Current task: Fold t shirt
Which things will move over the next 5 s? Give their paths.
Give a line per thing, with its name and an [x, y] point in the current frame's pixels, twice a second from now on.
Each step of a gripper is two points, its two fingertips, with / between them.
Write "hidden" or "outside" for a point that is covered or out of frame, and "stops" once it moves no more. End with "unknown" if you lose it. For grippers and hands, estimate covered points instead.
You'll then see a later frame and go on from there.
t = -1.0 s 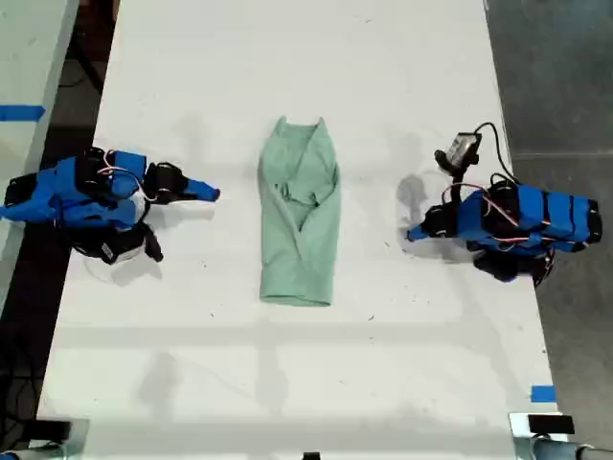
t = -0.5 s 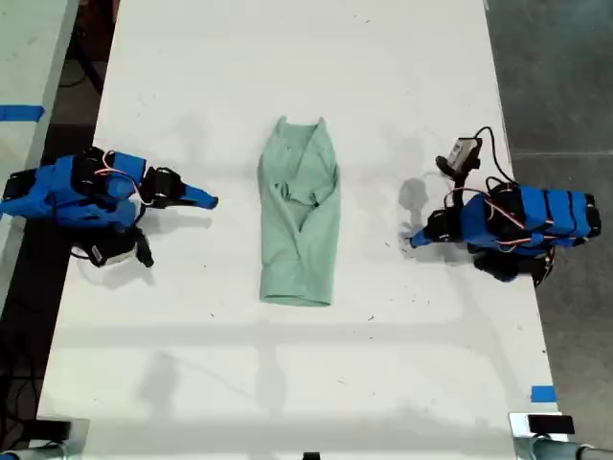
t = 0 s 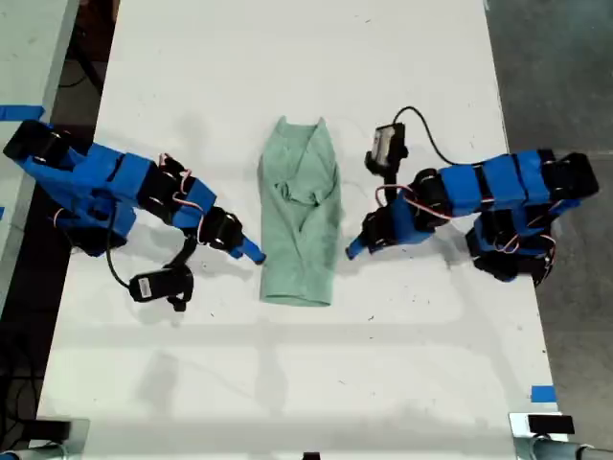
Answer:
green t-shirt: [299, 213] [299, 213] [298, 213] [291, 234] [288, 232] [290, 204] [291, 193] stops
robot's left gripper: [245, 256]/[255, 259] [260, 276]/[274, 281] [272, 288]/[273, 288] [262, 306]/[262, 306] [257, 257]/[258, 257] [242, 149]/[246, 149] [231, 147]/[242, 146] [183, 140]/[183, 139] [204, 235]/[204, 235] [204, 241]/[207, 241] [204, 241]/[207, 240]
robot's right gripper: [362, 247]/[375, 246] [332, 271]/[358, 266] [332, 281]/[355, 276] [325, 301]/[326, 301] [308, 236]/[310, 236] [320, 155]/[324, 156] [347, 168]/[381, 174] [396, 179]/[399, 179] [413, 243]/[414, 243] [413, 253]/[419, 252] [413, 253]/[419, 252]

